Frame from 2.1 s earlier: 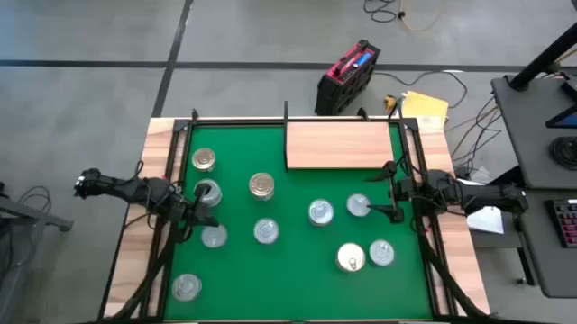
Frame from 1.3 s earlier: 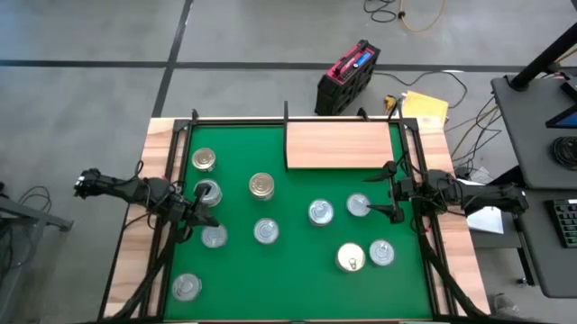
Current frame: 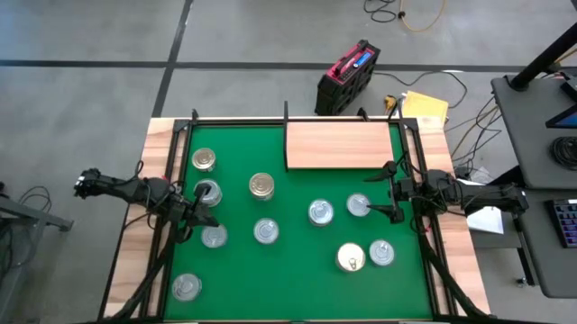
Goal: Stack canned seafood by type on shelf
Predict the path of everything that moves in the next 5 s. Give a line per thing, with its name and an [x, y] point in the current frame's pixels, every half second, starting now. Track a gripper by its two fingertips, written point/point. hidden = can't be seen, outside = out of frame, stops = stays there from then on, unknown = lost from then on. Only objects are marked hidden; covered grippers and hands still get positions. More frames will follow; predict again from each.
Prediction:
robot's left gripper: [218, 227]/[218, 227] [218, 227]/[218, 227] [218, 227]/[218, 227] [204, 218]/[204, 218] [205, 201]/[205, 201] [227, 184]/[227, 184] [239, 186]/[239, 186] [245, 190]/[245, 190] [258, 173]/[258, 173] [262, 176]/[262, 177] [260, 180]/[261, 186]
robot's right gripper: [364, 208]/[360, 185] [364, 208]/[361, 185] [364, 208]/[361, 185] [368, 202]/[363, 180] [365, 195]/[362, 177] [362, 193]/[359, 175] [348, 192]/[348, 172] [341, 194]/[342, 173] stops

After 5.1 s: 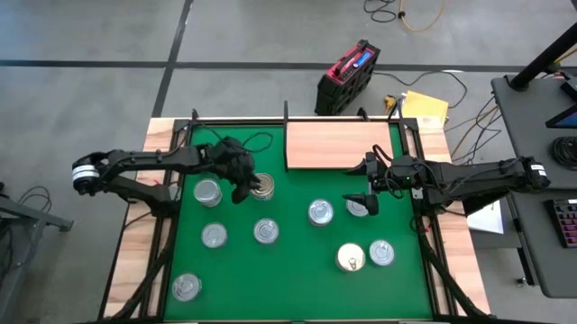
robot's left gripper: [260, 185]/[260, 189] [257, 191]/[257, 191] [254, 193]/[254, 193] [251, 198]/[251, 198] [246, 201]/[246, 201] [249, 194]/[249, 194] [255, 182]/[255, 182] [258, 177]/[258, 177] [260, 174]/[256, 179] [263, 172]/[253, 184] [264, 173]/[254, 185]

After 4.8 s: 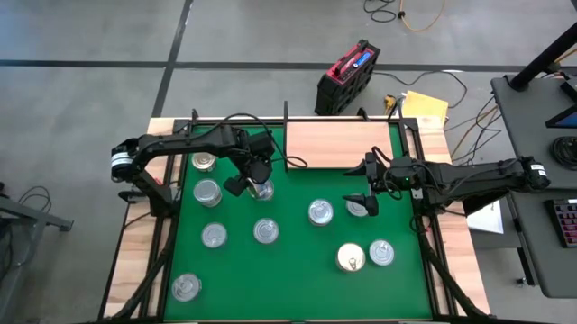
gold-lidded can with blue label: [258, 188] [259, 188] [260, 189] [261, 190] [261, 191] [262, 190] [286, 202] [313, 199] [315, 191] [312, 183] [309, 174]
robot's left gripper: [262, 174]/[253, 185] [264, 175]/[254, 186] [264, 176]/[254, 188] [262, 179]/[252, 190] [258, 182]/[252, 190] [259, 179]/[254, 187] [286, 193]/[283, 202] [313, 197]/[315, 206] [309, 187]/[314, 188] [307, 186]/[311, 183] [304, 175]/[308, 172]
robot's right gripper: [342, 197]/[343, 176] [342, 197]/[343, 176] [342, 197]/[343, 176] [343, 197]/[343, 176] [343, 198]/[343, 176] [343, 198]/[343, 177] [345, 204]/[344, 183] [357, 206]/[351, 183] [362, 208]/[355, 184] [368, 212]/[359, 189] [370, 213]/[361, 189]

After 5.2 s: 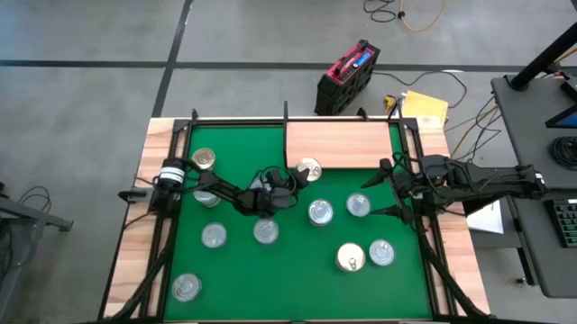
gold-lidded can with blue label: [308, 170] [307, 163] [305, 159] [304, 157] [303, 157] [302, 157] [302, 157] [301, 157] [300, 157] [306, 156] [313, 157]
robot's left gripper: [304, 172]/[308, 168] [302, 165]/[306, 162] [301, 162]/[305, 158] [299, 160]/[304, 156] [298, 158]/[302, 154] [297, 158]/[302, 154] [297, 158]/[301, 154] [295, 158]/[301, 153] [295, 159]/[302, 152] [299, 156]/[305, 149] [300, 155]/[307, 148]

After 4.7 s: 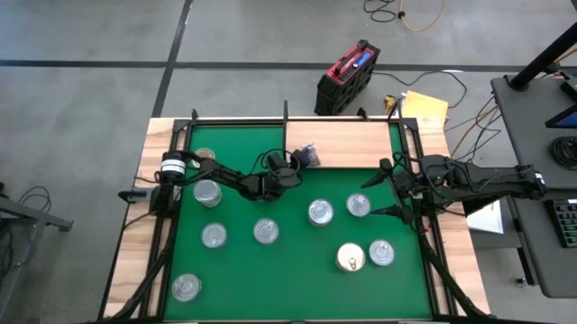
robot's left gripper: [300, 155]/[307, 148] [300, 156]/[308, 151] [310, 162]/[320, 162] [330, 169]/[331, 169] [318, 155]/[318, 155] [317, 157]/[317, 157] [316, 156]/[316, 156] [321, 155]/[321, 155] [319, 156]/[319, 156] [322, 152]/[322, 152] [320, 151]/[320, 151]

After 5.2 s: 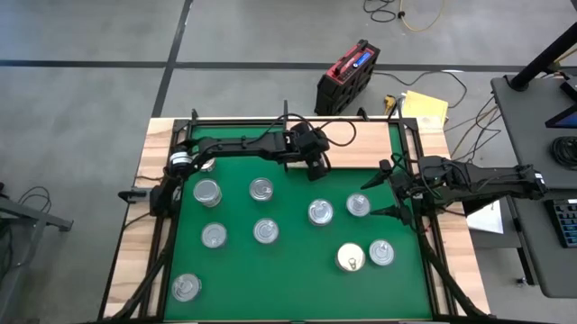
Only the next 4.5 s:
robot's left gripper: [318, 151]/[318, 151] [316, 149]/[316, 149] [315, 146]/[315, 146] [309, 166]/[309, 166] [304, 179]/[304, 179] [302, 178]/[302, 178] [308, 178]/[308, 178] [307, 169]/[307, 169] [310, 169]/[310, 169] [310, 165]/[310, 165]
robot's right gripper: [369, 213]/[361, 190] [369, 213]/[361, 190] [368, 213]/[359, 190] [352, 199]/[350, 176] [356, 147]/[374, 134] [338, 158]/[350, 144] [332, 148]/[332, 148] [323, 153]/[323, 153] stops

